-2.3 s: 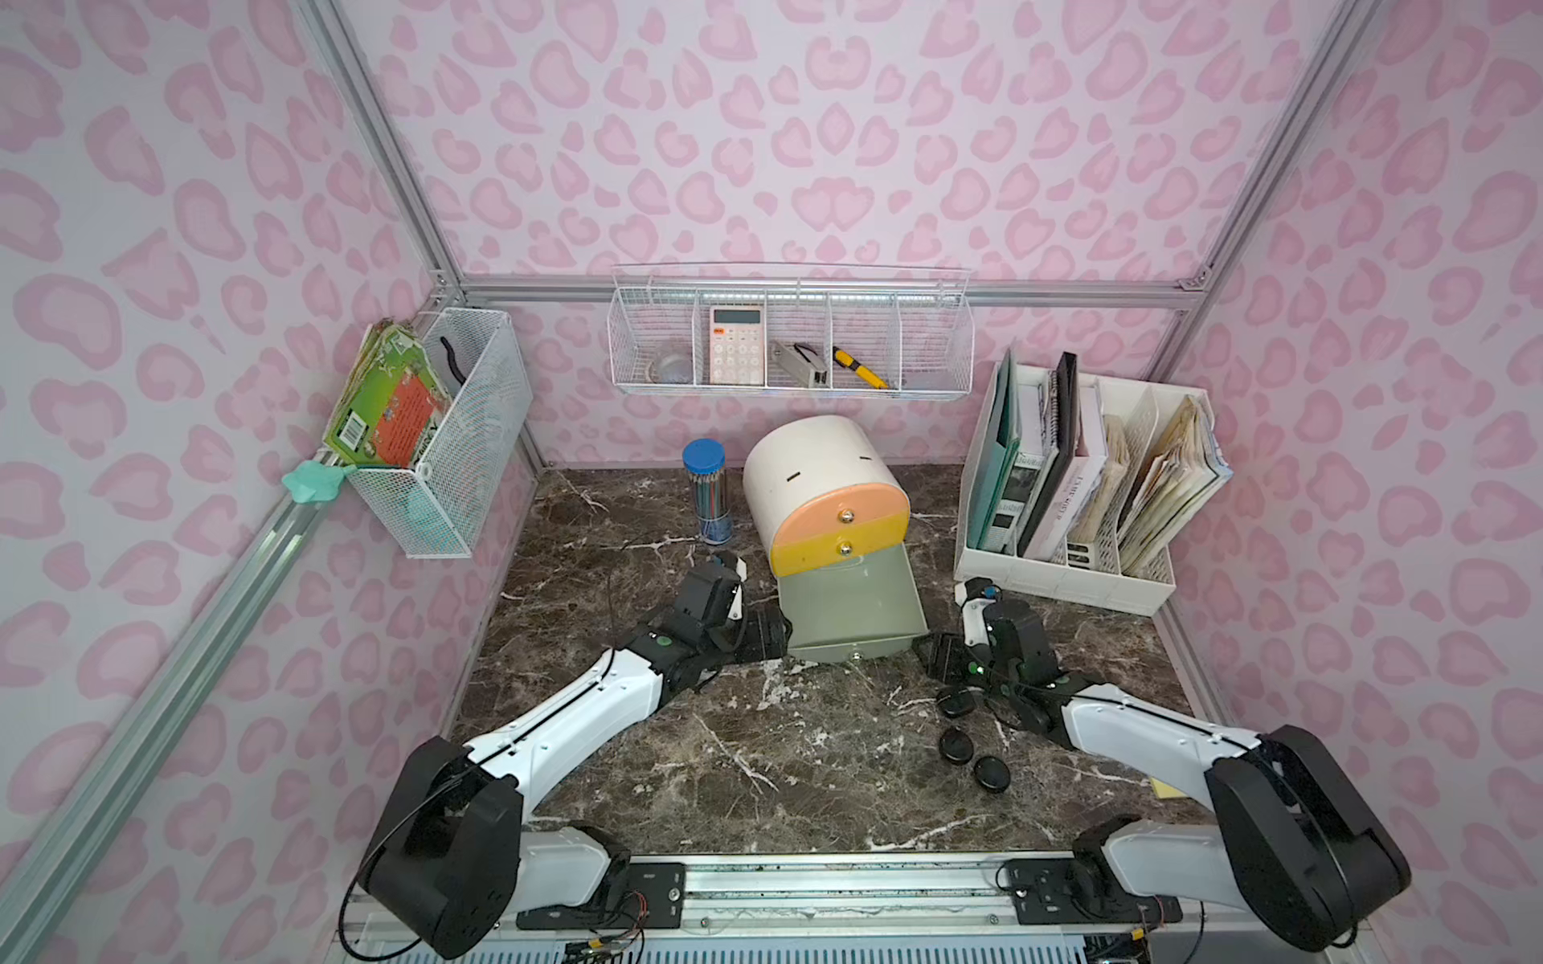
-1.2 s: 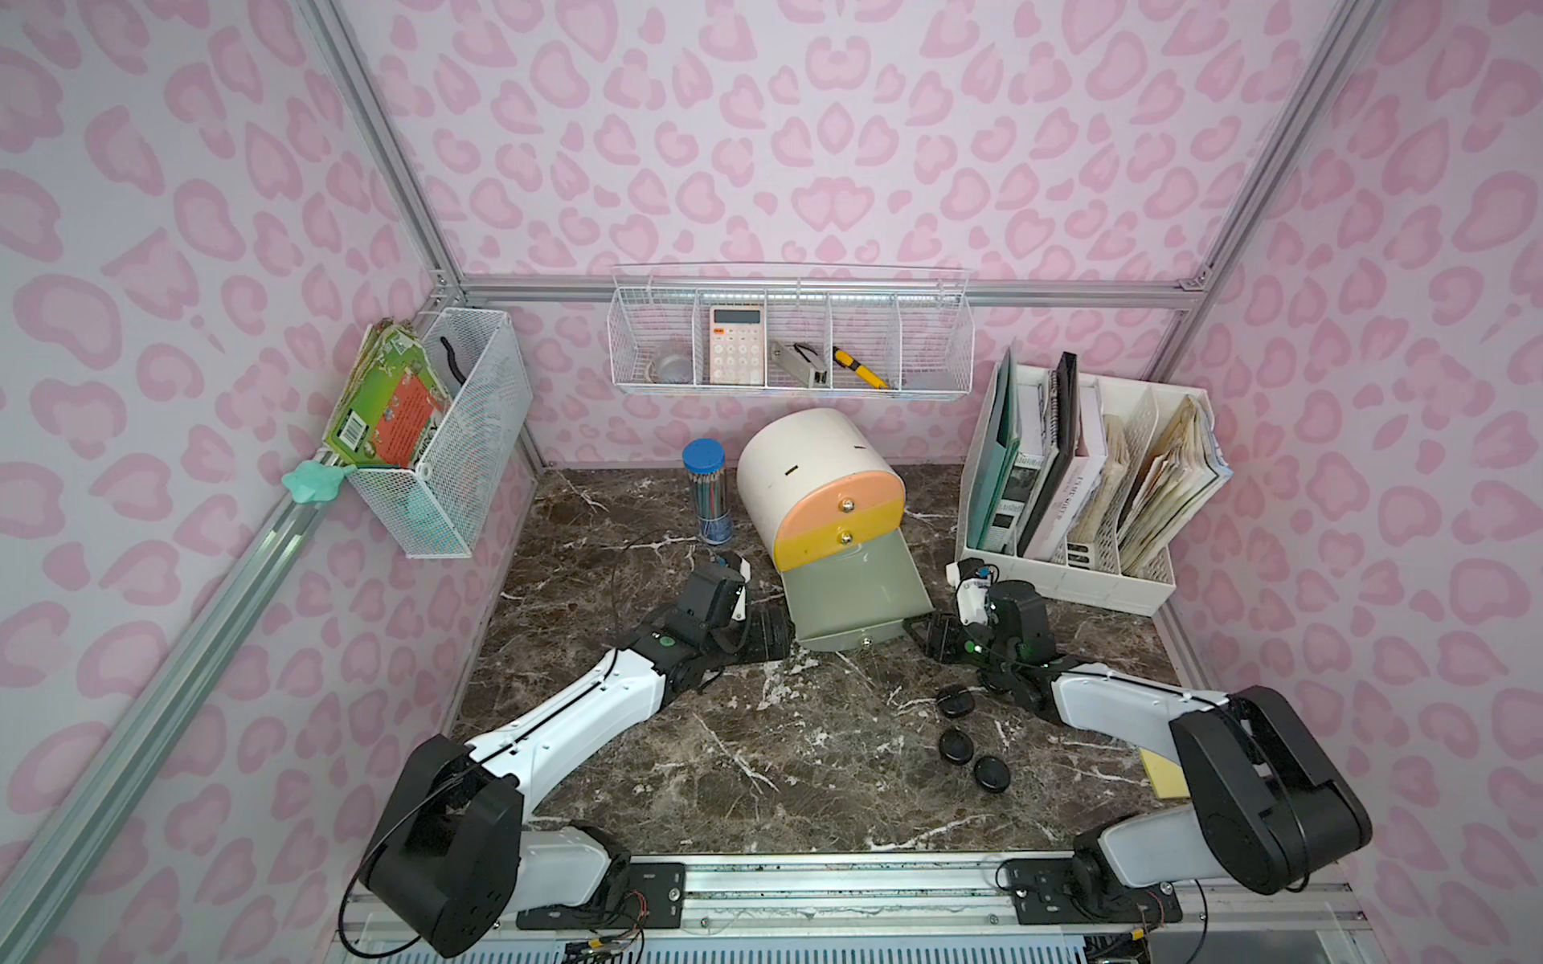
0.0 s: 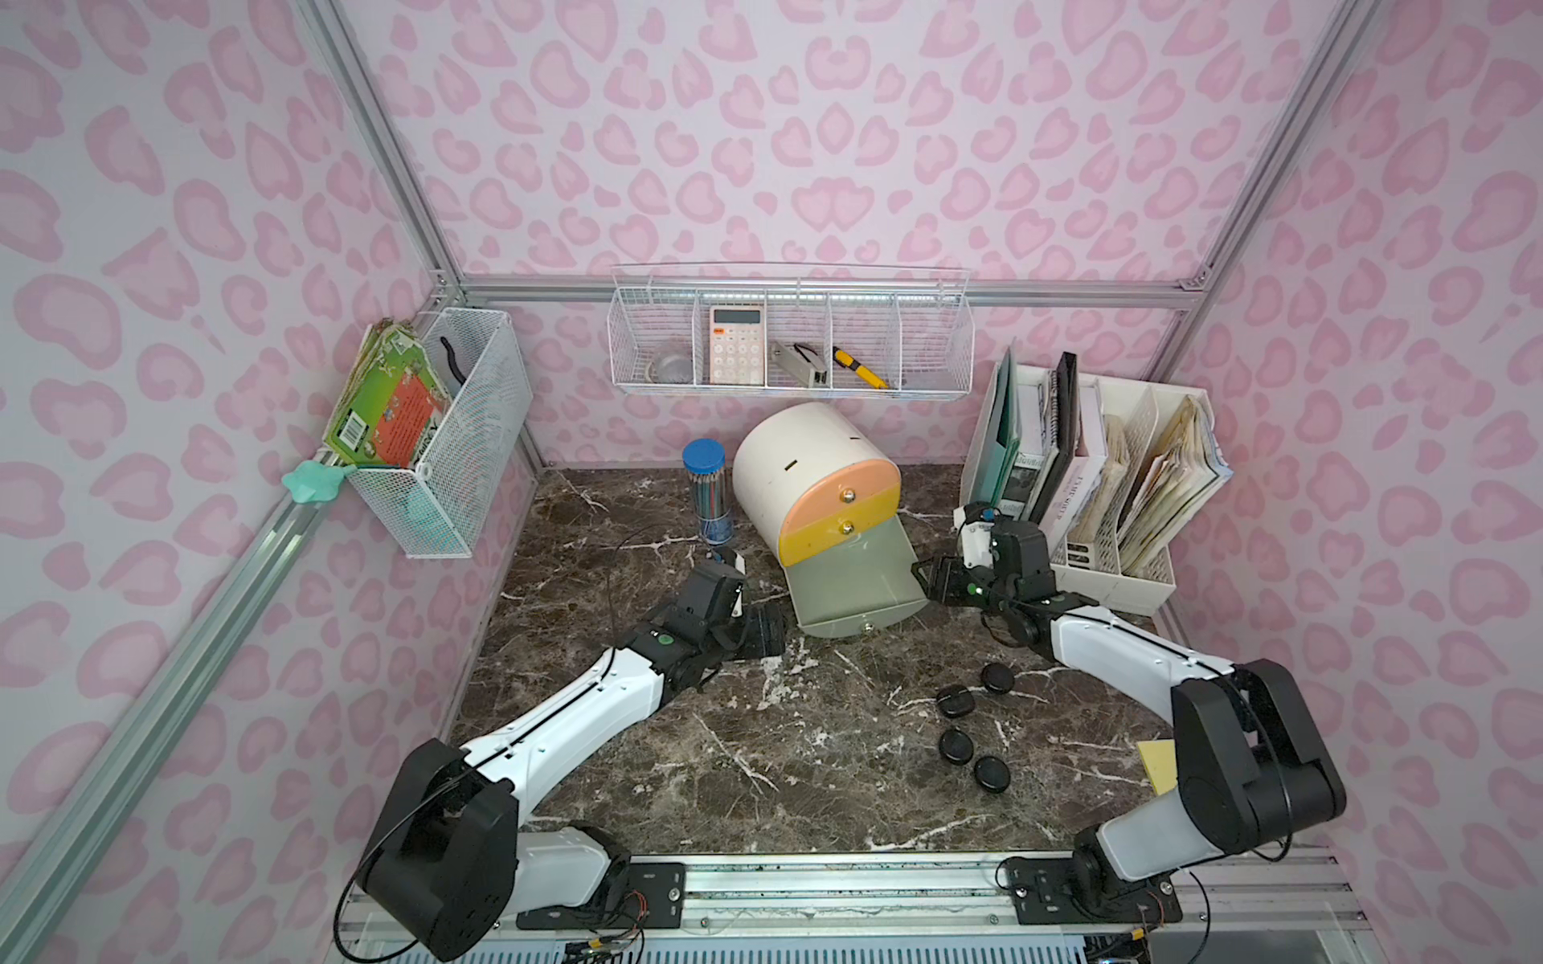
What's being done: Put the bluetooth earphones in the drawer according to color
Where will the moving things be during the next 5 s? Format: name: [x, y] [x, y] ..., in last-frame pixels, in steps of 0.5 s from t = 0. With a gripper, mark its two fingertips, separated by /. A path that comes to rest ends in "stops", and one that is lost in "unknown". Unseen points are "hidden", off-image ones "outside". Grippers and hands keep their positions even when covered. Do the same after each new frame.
round black earphone case: [955, 701] [955, 701] [955, 701] [955, 701] [955, 701] [955, 701] [955, 701] [955, 701] [948, 704] [927, 698] [907, 652]
robot's left gripper: [737, 629]/[787, 624] [729, 628]/[781, 623] [728, 628]/[780, 623] [728, 627]/[780, 623] [728, 627]/[780, 623] [726, 626]/[778, 622] [711, 630]/[764, 624] stops
robot's right gripper: [912, 568]/[939, 569] [899, 563]/[927, 561] [896, 576]/[905, 573] [893, 583]/[895, 583] [889, 581]/[892, 581] [889, 566]/[914, 560] [908, 599]/[946, 591] [920, 676]/[970, 675] [919, 699]/[965, 699] [910, 695]/[941, 692] [890, 638]/[923, 634]

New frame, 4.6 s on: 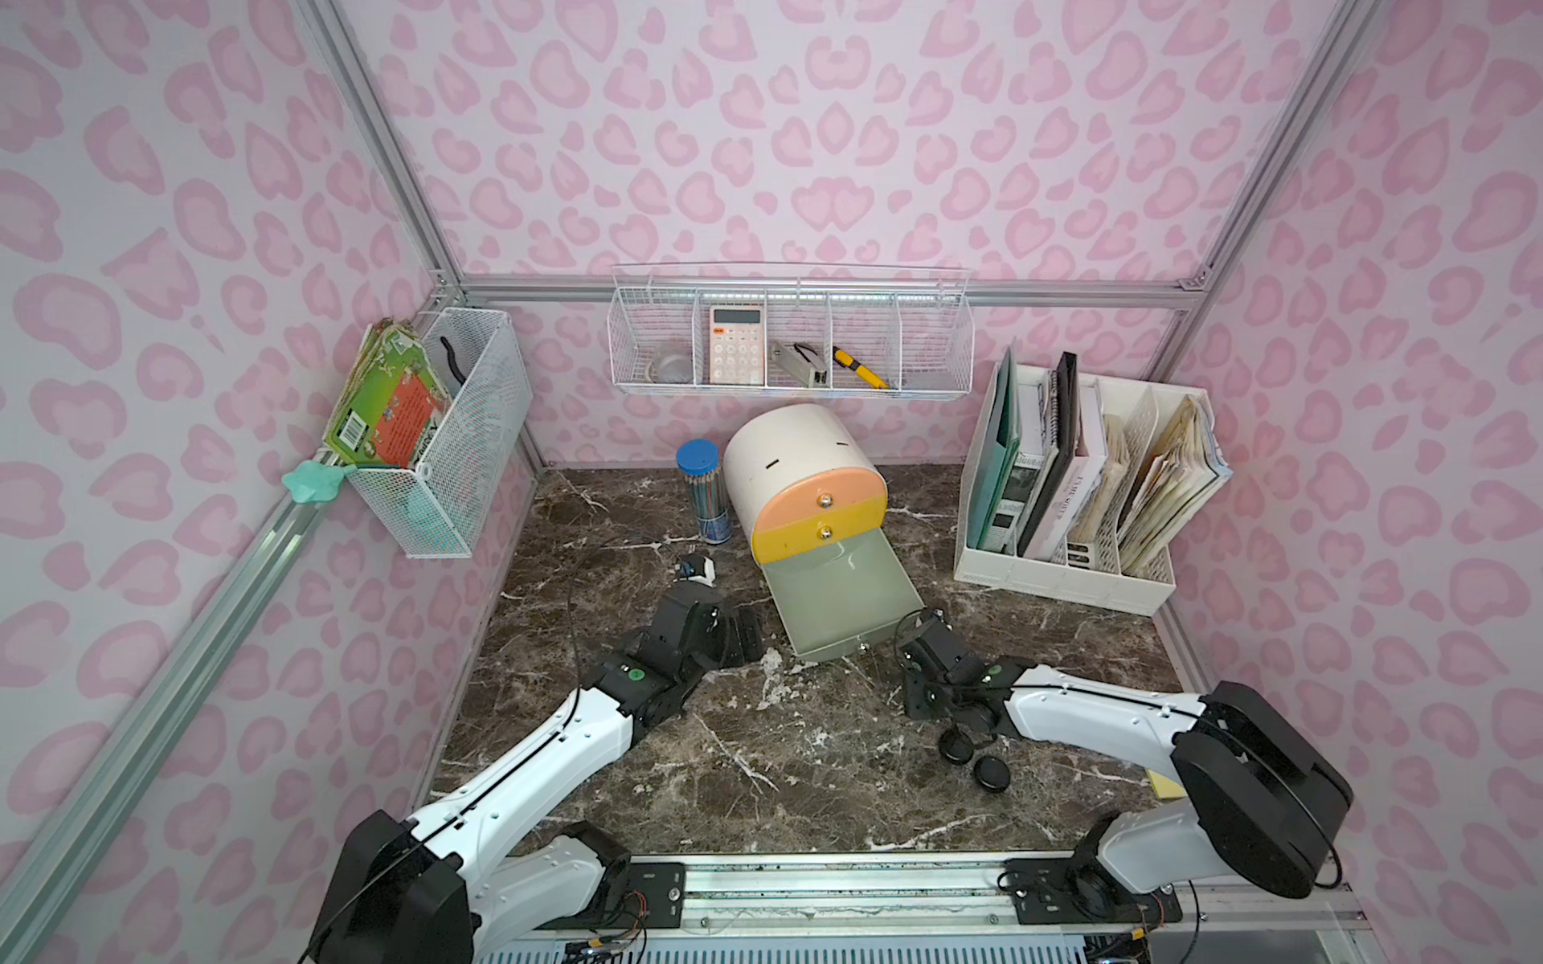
round black earphone case: [923, 696] [903, 640] [882, 606] [863, 612] [844, 628] stops
robot's left gripper: [707, 626]/[761, 619] [706, 625]/[759, 618] [706, 625]/[759, 618] [708, 626]/[762, 620] [755, 632]/[809, 636] [867, 681]/[924, 707] [905, 721]/[958, 756] [913, 726]/[963, 759] [922, 724]/[952, 744] [911, 709]/[942, 729] [847, 637]/[880, 652]
robot's right gripper: [905, 688]/[938, 686] [887, 623]/[921, 619] [866, 586]/[899, 581] [856, 574]/[907, 566] [911, 598]/[967, 597] [979, 595]/[1034, 609] [996, 599]/[1050, 619] [995, 603]/[1048, 625] [995, 610]/[1048, 634] [993, 616]/[1045, 640] [971, 620]/[1020, 639]

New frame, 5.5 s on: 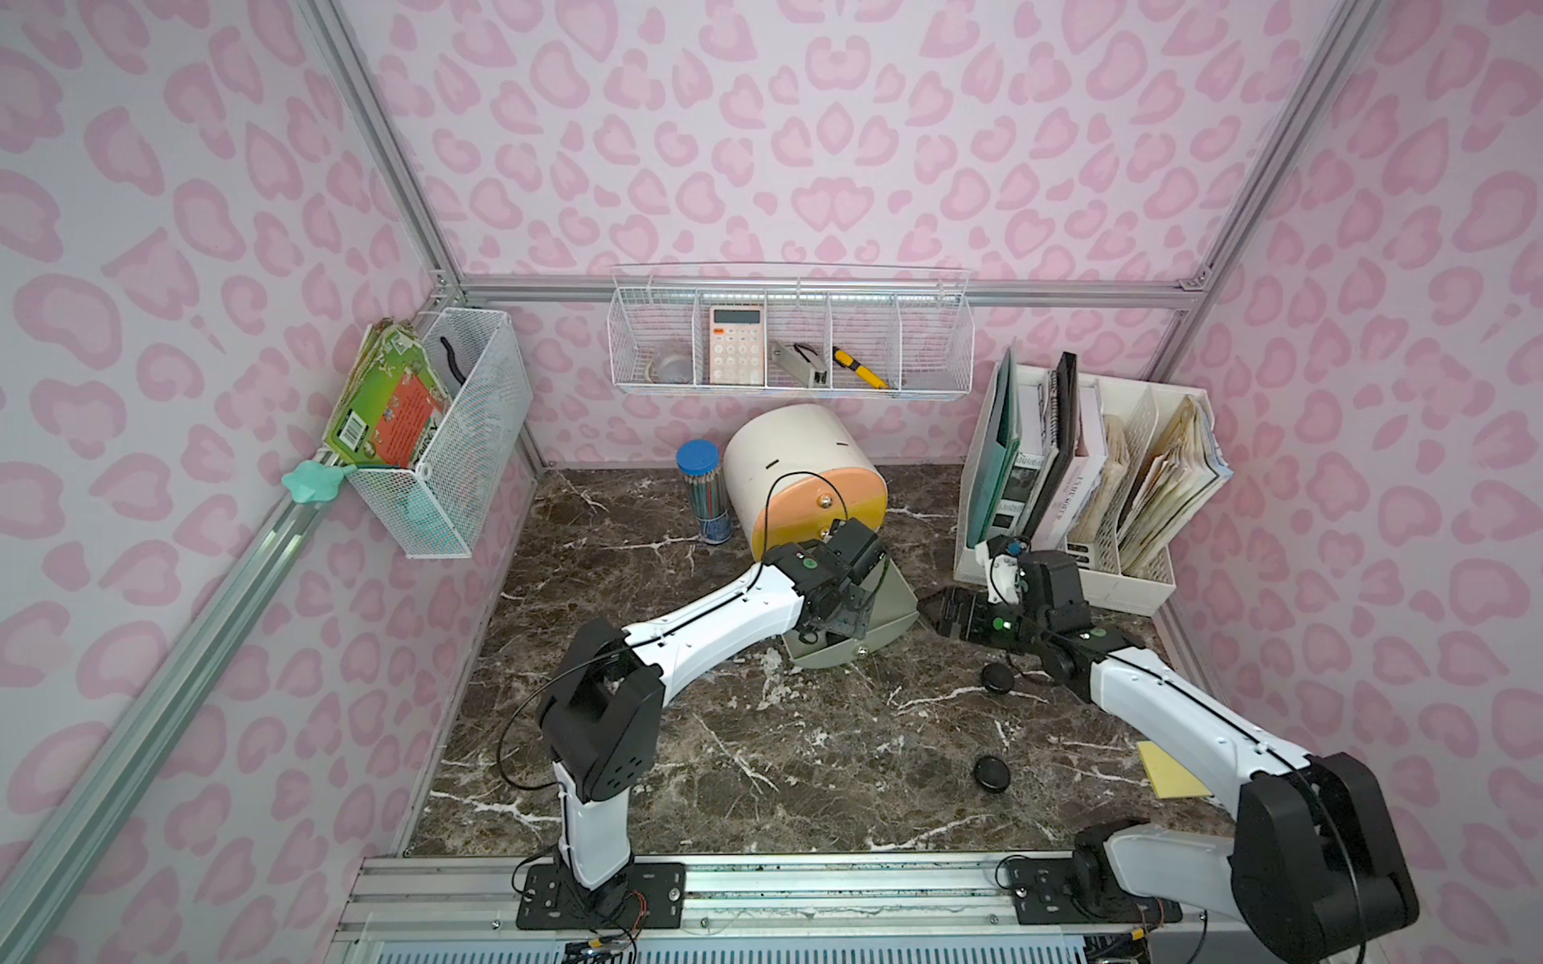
round cream drawer cabinet: [805, 494] [805, 494] [805, 494] [807, 496] [810, 506] [810, 534] [806, 548] stops
grey-green drawer: [839, 600] [839, 600] [839, 600] [839, 600] [846, 610] [862, 638] [869, 649] stops
round black earphone case: [837, 634] [838, 636] [839, 636] [839, 636] [849, 647] [877, 676] [886, 688] stops
round black earphone case: hidden [825, 586] [825, 586] [825, 586] [828, 596] [839, 626] [843, 637] [844, 639] stops
robot's left gripper: [799, 598]/[854, 614] [748, 540]/[810, 543] [718, 489]/[777, 479] [740, 477]/[791, 463] [756, 496]/[807, 483] [760, 541]/[813, 527] [728, 572]/[787, 556] [680, 631]/[739, 615] [663, 635]/[724, 617] stops
robot's right gripper: [920, 605]/[964, 615] [891, 514]/[928, 517] [864, 446]/[899, 446] [832, 436]/[862, 432] [826, 462]/[855, 449] [824, 493]/[850, 475] [844, 497]/[883, 491] [904, 576]/[951, 587] [907, 633]/[950, 659] [914, 657]/[941, 676] [924, 665]/[927, 667]

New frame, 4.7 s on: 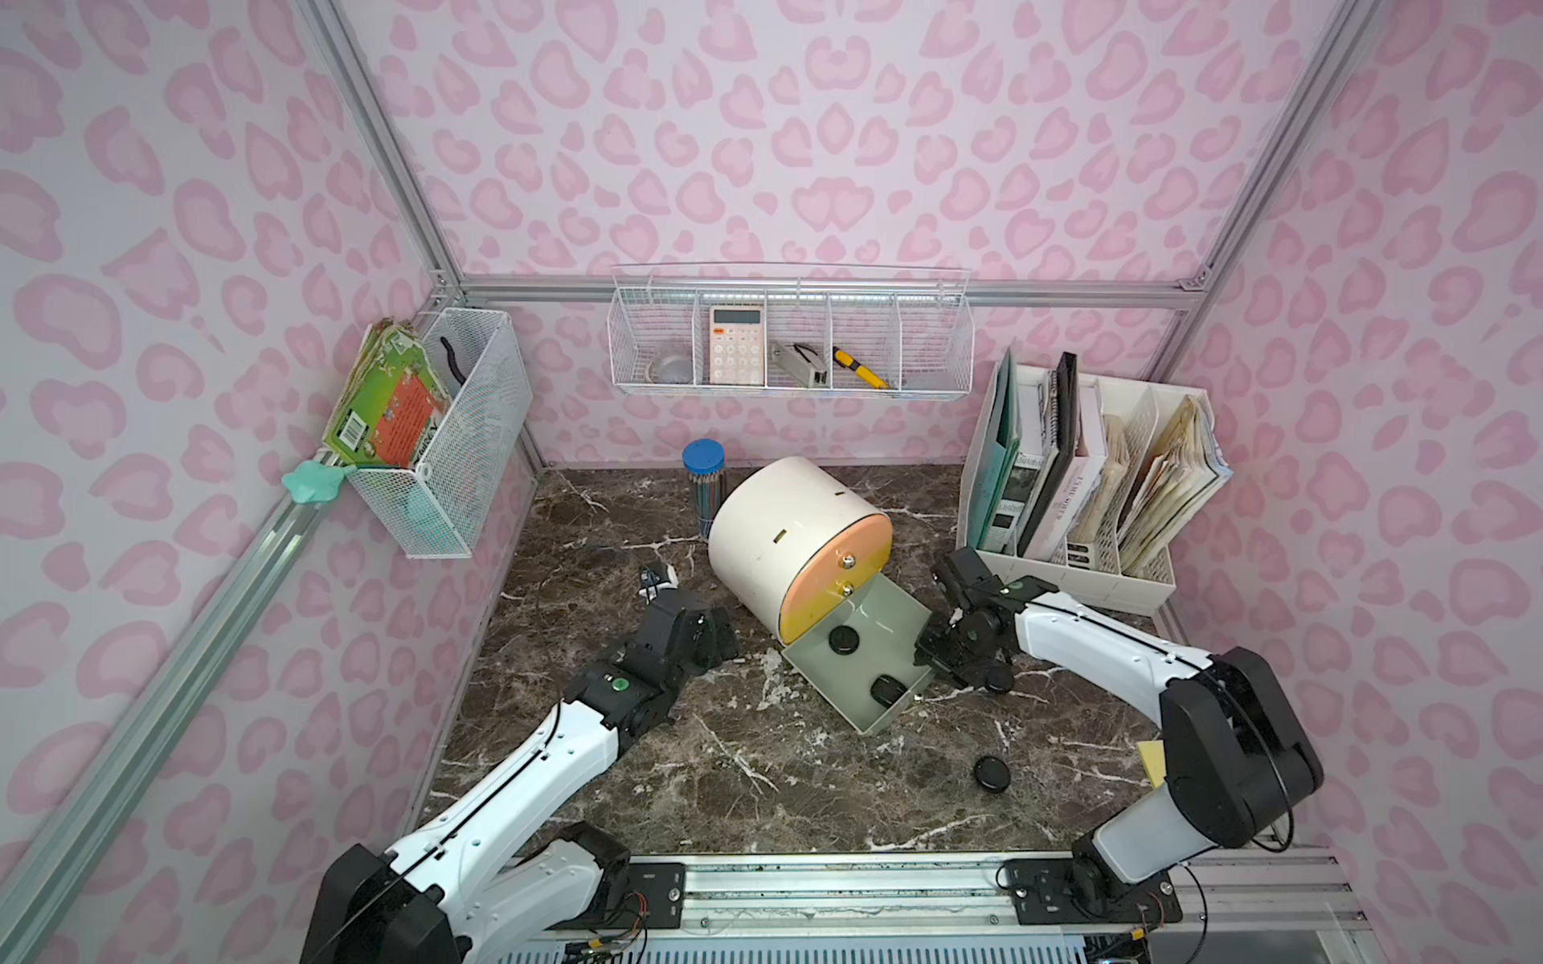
round black earphone case: [887, 689] [896, 689] [896, 684] [898, 677] [895, 673] [891, 671] [885, 660] [881, 659] stops
robot's right gripper: [915, 662]/[934, 675] [929, 665]/[932, 667] [934, 663]/[937, 665] [941, 669]/[944, 671] [933, 658]/[935, 661] [932, 655]/[934, 657] [926, 645]/[928, 647] [920, 643]/[924, 647] [913, 624]/[924, 634] [906, 621]/[917, 631] [895, 606]/[916, 630]

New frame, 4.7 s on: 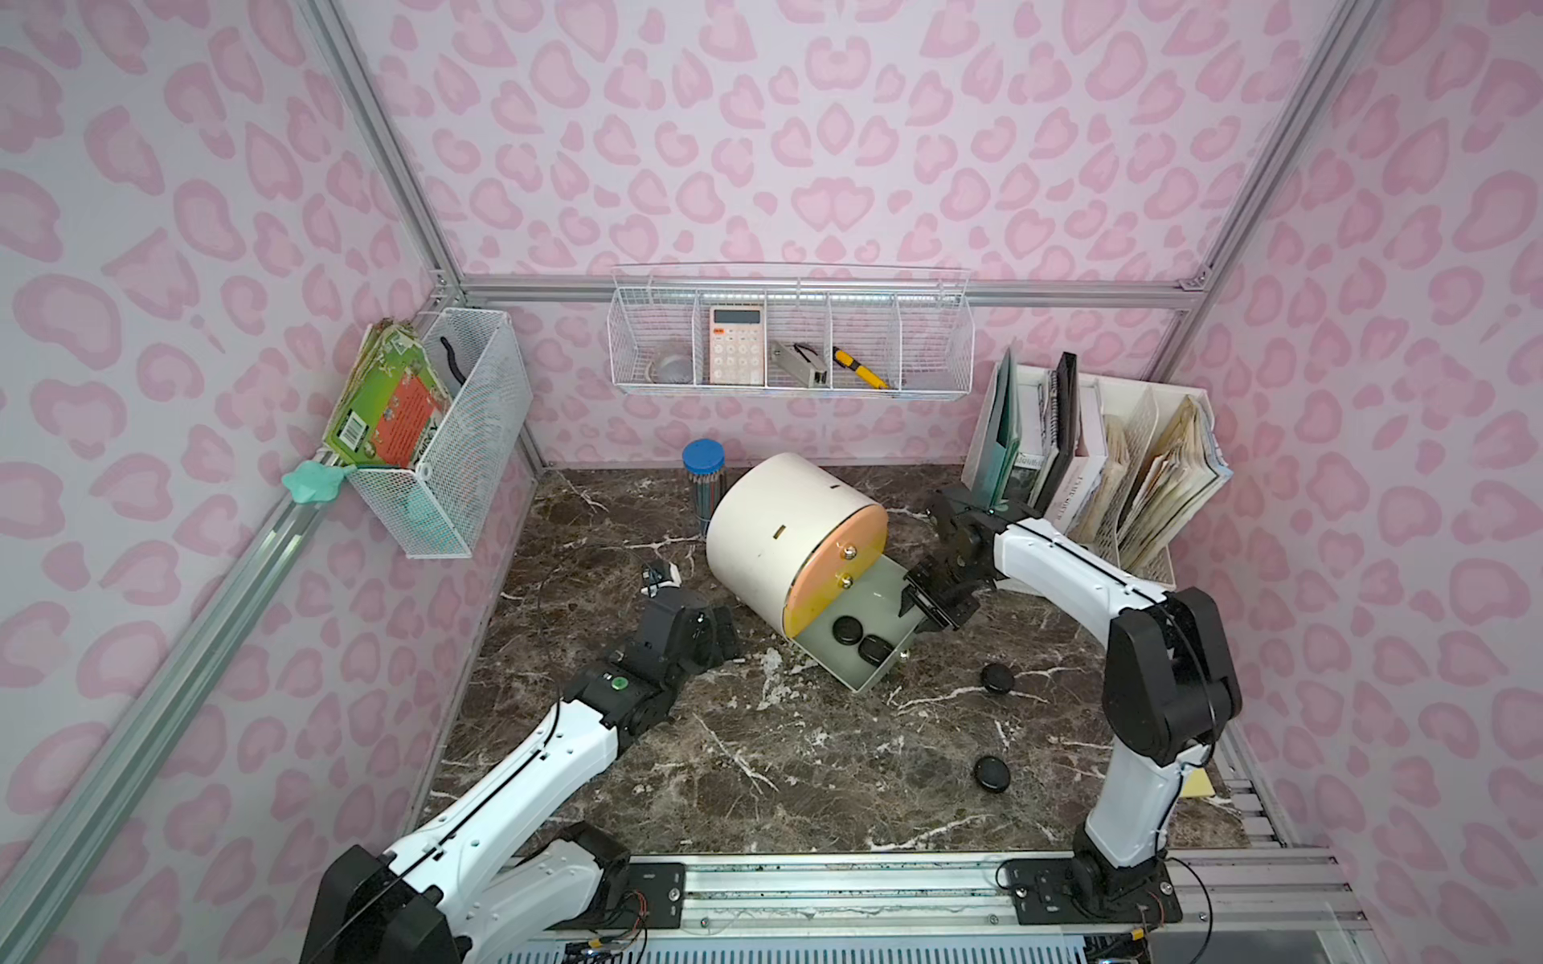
round black earphone case: [996, 677] [996, 677] [996, 677] [996, 677] [986, 666] [969, 647] [953, 628] [911, 617] [886, 622] stops
robot's left gripper: [671, 633]/[730, 617] [672, 633]/[731, 617] [681, 633]/[740, 619] [684, 633]/[743, 620] [683, 633]/[743, 619] [683, 632]/[743, 619] [683, 632]/[743, 619] [682, 631]/[742, 618] [694, 625]/[755, 618] [760, 625]/[822, 637] [901, 669]/[961, 703]
robot's right gripper: [901, 614]/[916, 630] [895, 604]/[926, 639] [943, 596]/[996, 630] [1002, 633]/[1057, 667] [991, 655]/[1034, 680] [989, 672]/[1019, 688] [952, 631]/[981, 644] [890, 597]/[918, 604] [871, 594]/[922, 603] [958, 585]/[1017, 601] [1042, 588]/[1097, 615]

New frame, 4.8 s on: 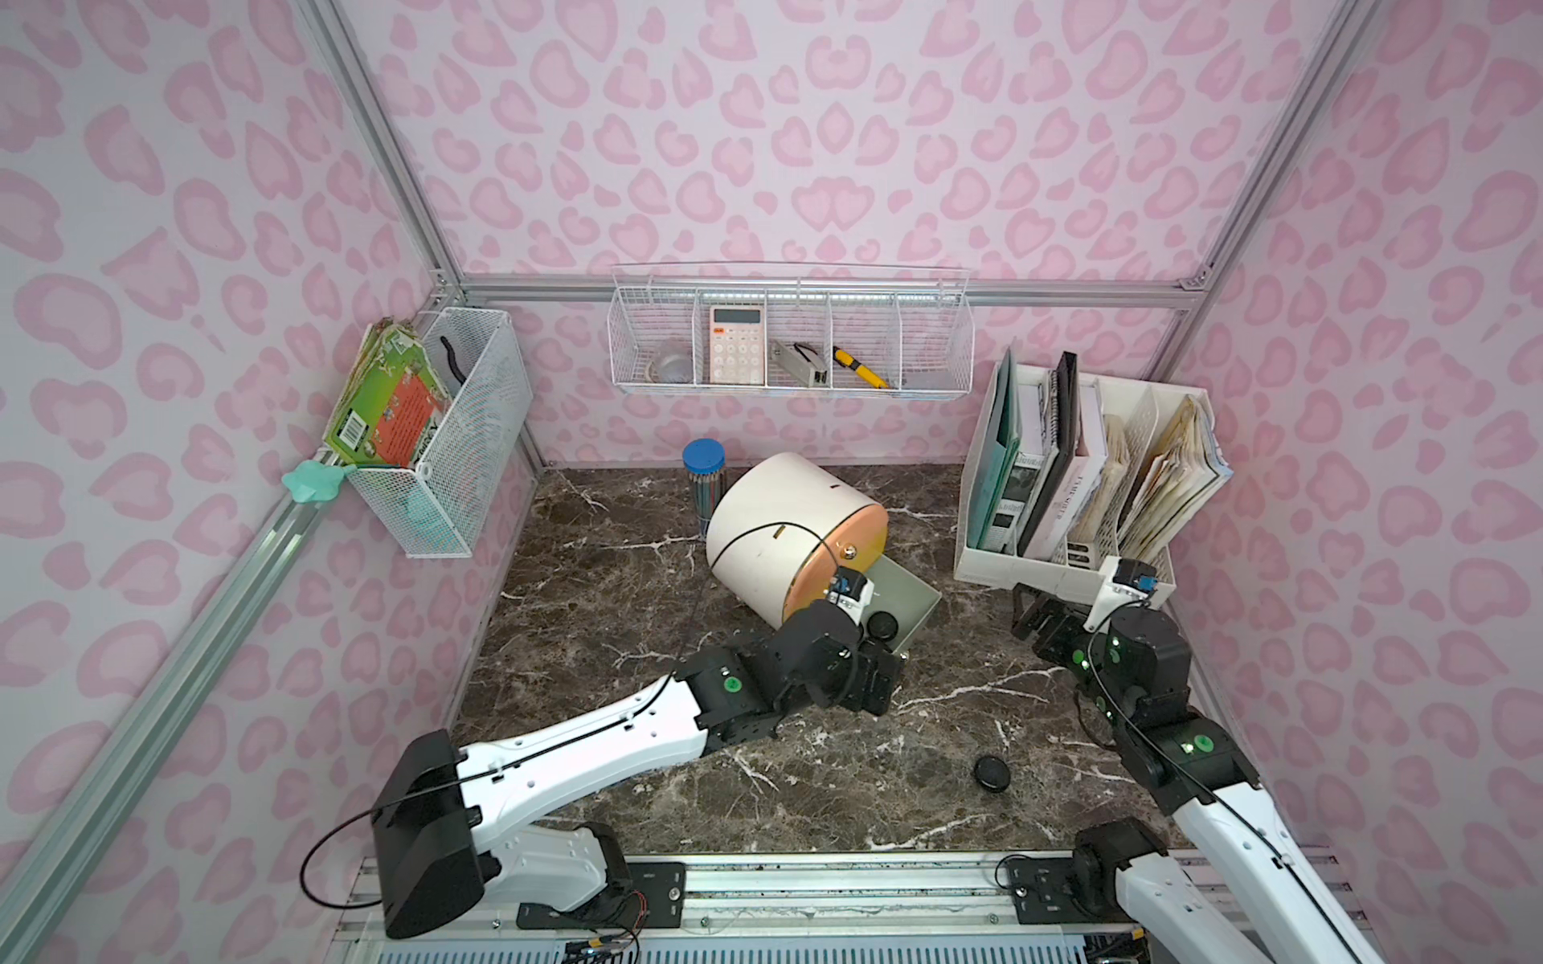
robot's left gripper: [840, 639]/[902, 665] [942, 695]/[1000, 733] [947, 729]/[1001, 765] [966, 738]/[1017, 774] [951, 728]/[1002, 763] [937, 721]/[990, 758] [943, 741]/[986, 774] [945, 738]/[976, 760] [911, 666]/[944, 686] [848, 616]/[880, 630] [856, 584]/[903, 604]
robot's right gripper: [1017, 588]/[1073, 611] [1057, 590]/[1115, 619] [1067, 589]/[1125, 619] [1065, 588]/[1123, 619] [1064, 587]/[1121, 617] [1065, 587]/[1122, 616] [1065, 587]/[1122, 617] [1061, 593]/[1117, 623] [1046, 606]/[1099, 633] [1005, 625]/[1050, 646] [967, 639]/[1001, 660]

